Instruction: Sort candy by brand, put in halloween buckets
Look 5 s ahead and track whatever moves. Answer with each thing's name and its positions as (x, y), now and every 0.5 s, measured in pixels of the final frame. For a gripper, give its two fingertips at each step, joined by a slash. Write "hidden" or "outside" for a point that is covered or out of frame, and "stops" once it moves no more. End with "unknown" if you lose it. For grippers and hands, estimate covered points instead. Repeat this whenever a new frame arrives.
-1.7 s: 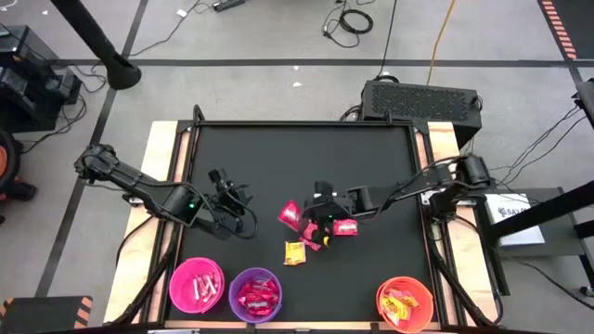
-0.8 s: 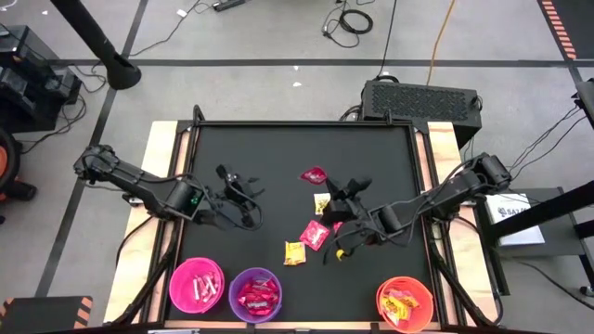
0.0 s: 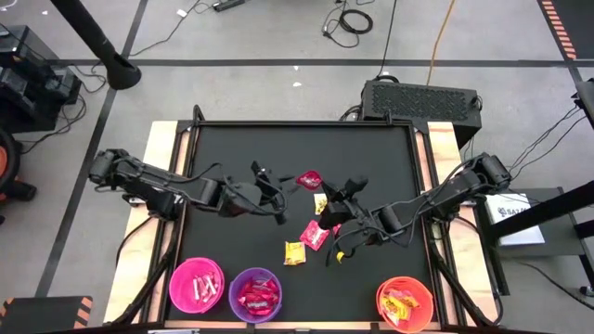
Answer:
red candy packet: (310, 180) (309, 180) (309, 184) (297, 173) (284, 160) (270, 146) (269, 172) (268, 182) (269, 184) (264, 207) (255, 243)
left gripper: (294, 176)/(300, 187) (297, 180)/(300, 184) (299, 182)/(301, 185) (286, 173)/(288, 176) (272, 162)/(274, 165) (257, 151)/(259, 154) (258, 165)/(259, 169) (258, 173)/(258, 176) (258, 181)/(258, 185) (251, 210)/(251, 213) (243, 244)/(242, 248)
right gripper: (320, 185)/(323, 182) (319, 185)/(322, 182) (315, 191)/(324, 184) (321, 197)/(329, 188) (329, 202)/(335, 192) (336, 208)/(341, 195) stops

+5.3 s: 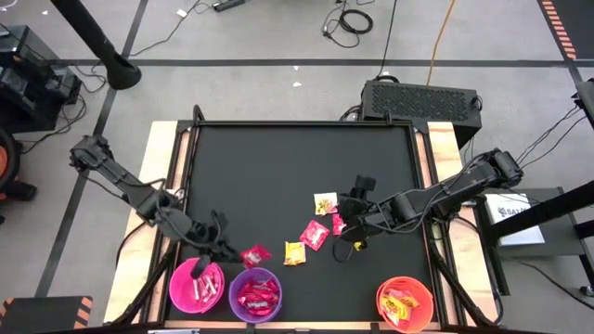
red candy packet: (254, 255) (252, 287) (256, 291) stops
left gripper: (244, 257)/(243, 261) (243, 280)/(240, 285) (253, 274)/(244, 285) (266, 235)/(265, 252) (272, 192)/(276, 206) (274, 186)/(278, 198) stops
right gripper: (337, 208)/(342, 195) (335, 206)/(341, 191) (333, 205)/(339, 190) (329, 207)/(335, 192) (330, 210)/(334, 197) (326, 220)/(330, 207) (324, 225)/(328, 212) (323, 227)/(327, 215) (321, 230)/(325, 217) (327, 215)/(329, 199) (325, 207)/(328, 193)

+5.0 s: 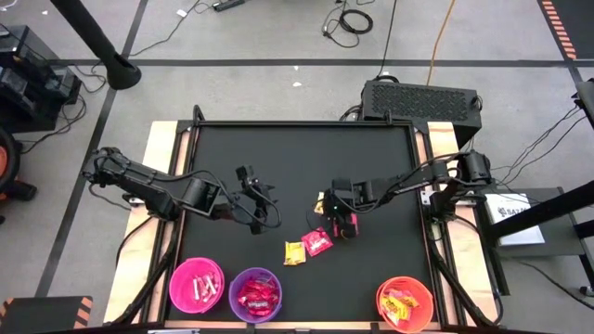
pink and white candy roll: (328, 196) (329, 195) (329, 194) (329, 194) (318, 197) (310, 197) (305, 194) stops
left gripper: (274, 187)/(278, 200) (274, 187)/(278, 200) (274, 187)/(278, 200) (274, 187)/(278, 200) (280, 184)/(284, 197) (286, 182)/(290, 198) (294, 183)/(297, 202) (299, 187)/(301, 202) (303, 192)/(303, 199) stops
right gripper: (325, 207)/(328, 193) (325, 201)/(327, 192) (326, 198)/(327, 193) (326, 198)/(327, 193) (321, 199)/(321, 195) (316, 199)/(316, 195) (311, 197)/(311, 193) (310, 197)/(310, 192) (310, 197)/(310, 192) (310, 199)/(310, 192) (311, 205)/(312, 191)

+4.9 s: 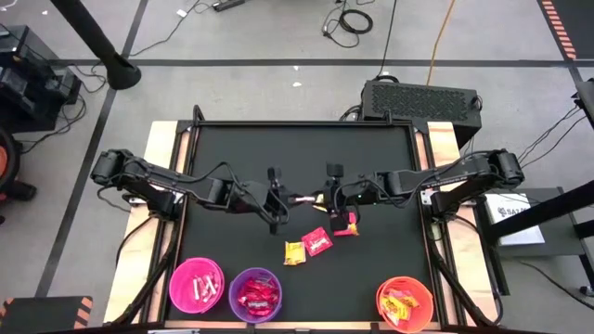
pink and white candy roll: (304, 199) (298, 194) (281, 156) (271, 146) (259, 150) (248, 169) (235, 191) (220, 230) (206, 264) (203, 273) (201, 282)
left gripper: (303, 197)/(303, 200) (296, 191)/(296, 196) (276, 157)/(277, 161) (265, 147)/(267, 150) (255, 151)/(257, 155) (241, 171)/(243, 175) (227, 195)/(229, 199) (213, 232)/(214, 236) (201, 263)/(201, 267) (201, 270)/(198, 275) (204, 274)/(196, 283)
right gripper: (311, 204)/(312, 191) (314, 208)/(315, 189) (314, 208)/(316, 189) (315, 208)/(316, 188) (320, 210)/(322, 189) stops

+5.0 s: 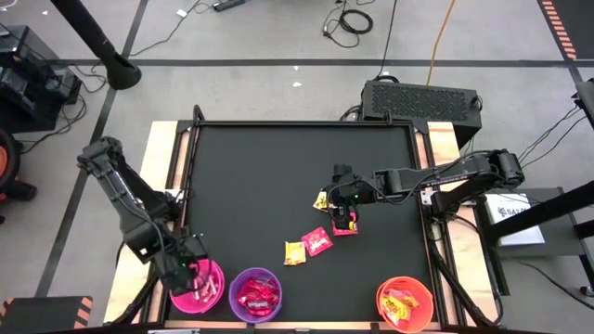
red candy packet: (344, 225) (344, 225) (344, 225) (344, 224) (346, 223) (348, 223) (348, 224) (340, 230) (332, 235) stops
left gripper: (204, 274)/(196, 283) (223, 219)/(224, 231) (242, 165)/(252, 180) (249, 165)/(259, 181) (251, 166)/(260, 182) (251, 166)/(260, 182) (251, 166)/(260, 182) (251, 166)/(260, 182) (252, 168)/(260, 184) stops
right gripper: (322, 210)/(324, 189) (332, 218)/(335, 201) (342, 225)/(346, 212) (335, 235)/(339, 221) (331, 240)/(333, 225) (333, 239)/(336, 224) (336, 236)/(339, 224) (328, 231)/(329, 223) (327, 233)/(329, 226) (333, 236)/(335, 228) (332, 234)/(334, 226)

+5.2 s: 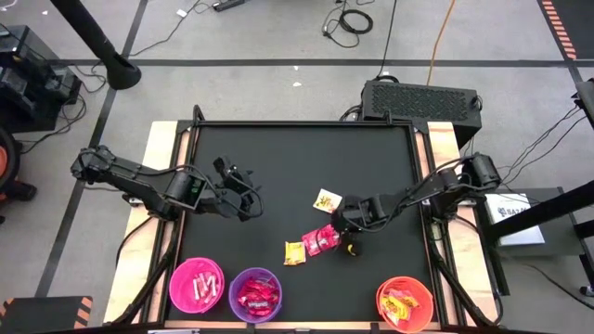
red candy packet: (329, 237) (336, 250) (337, 250) (337, 250) (336, 248) (335, 241) (334, 225) (333, 213) (331, 218) stops
left gripper: (253, 171)/(261, 187) (253, 171)/(261, 187) (253, 171)/(261, 187) (253, 171)/(261, 187) (253, 171)/(261, 187) (262, 174)/(269, 191) (285, 183)/(288, 200) (306, 191)/(307, 208) (326, 197)/(324, 215) (331, 200)/(326, 218) (334, 206)/(330, 215)
right gripper: (331, 234)/(334, 225) (339, 244)/(341, 235) (337, 247)/(339, 236) (336, 246)/(337, 238) (335, 244)/(337, 240) (336, 240)/(338, 236) (336, 231)/(338, 228) (336, 226)/(337, 222) (334, 231)/(336, 227) stops

